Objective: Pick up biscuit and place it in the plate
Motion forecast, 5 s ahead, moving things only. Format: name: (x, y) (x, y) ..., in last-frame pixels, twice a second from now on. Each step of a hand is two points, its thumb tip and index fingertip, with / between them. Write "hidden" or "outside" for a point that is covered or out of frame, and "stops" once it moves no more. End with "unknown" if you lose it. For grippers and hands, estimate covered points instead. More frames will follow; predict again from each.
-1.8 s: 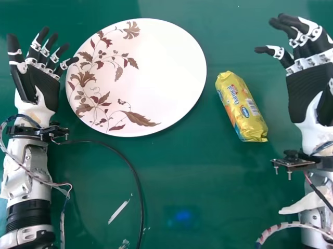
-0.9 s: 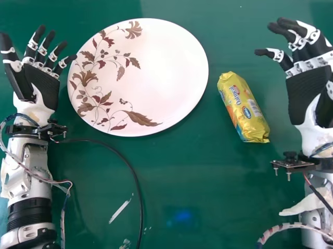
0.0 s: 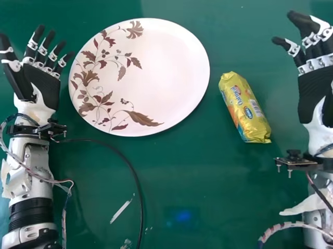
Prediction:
yellow oatmeal biscuit packet: (245, 107) (245, 106) (245, 106) (245, 106) (245, 106) (245, 106) (246, 107) (250, 113) (253, 118) (258, 119) (265, 119)
left robot hand: (2, 36)/(41, 26) (2, 37)/(41, 30) (5, 38)/(43, 30) (9, 39)/(46, 31) (13, 40)/(50, 31) (15, 40)/(51, 31) (17, 40)/(53, 30) (23, 40)/(61, 29) (29, 40)/(70, 28) (34, 42)/(77, 30) (22, 42)/(67, 29)
right robot hand: (332, 80)/(290, 14) (306, 45)/(297, 15) (278, 67)/(302, 24) (259, 81)/(309, 29) (247, 88)/(318, 32) (230, 94)/(300, 40) (219, 104)/(285, 52) (227, 126)/(287, 78) (236, 148)/(289, 104) (249, 139)/(295, 104) (259, 129)/(301, 103)

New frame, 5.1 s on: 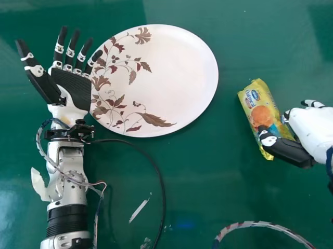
yellow oatmeal biscuit packet: (267, 119) (271, 113) (272, 72) (259, 46) (243, 38) (233, 26) (219, 17) (209, 8) (193, 11) (179, 17) (170, 32)
left robot hand: (19, 42)/(65, 28) (10, 40)/(54, 30) (11, 35)/(50, 24) (5, 32)/(47, 20) (1, 30)/(43, 16) (0, 32)/(36, 11) (0, 32)/(35, 8) (0, 30)/(36, 7) (0, 30)/(38, 7) (0, 29)/(38, 6) (0, 28)/(38, 4)
right robot hand: (261, 128)/(302, 103) (266, 121)/(308, 96) (267, 79)/(317, 50) (254, 54)/(306, 25) (239, 43)/(292, 12) (228, 28)/(288, 0) (213, 18)/(274, 0) (201, 10)/(262, 0) (186, 12)/(239, 0) (174, 19)/(218, 0) (167, 35)/(203, 1)

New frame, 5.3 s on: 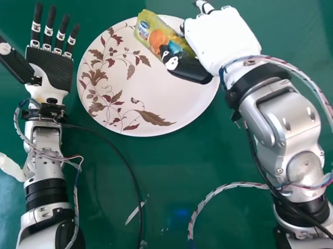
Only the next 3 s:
yellow oatmeal biscuit packet: (166, 43) (163, 57) (163, 69) (165, 70) stops
left robot hand: (0, 28)/(39, 4) (0, 31)/(41, 10) (0, 34)/(43, 15) (0, 37)/(38, 12) (0, 39)/(36, 11) (0, 39)/(38, 6) (0, 37)/(41, 2)
right robot hand: (163, 48)/(196, 3) (159, 59)/(189, 18) (158, 68)/(185, 31) (163, 71)/(188, 36) (167, 73)/(190, 41) (177, 58)/(196, 31) (186, 28)/(211, 6)

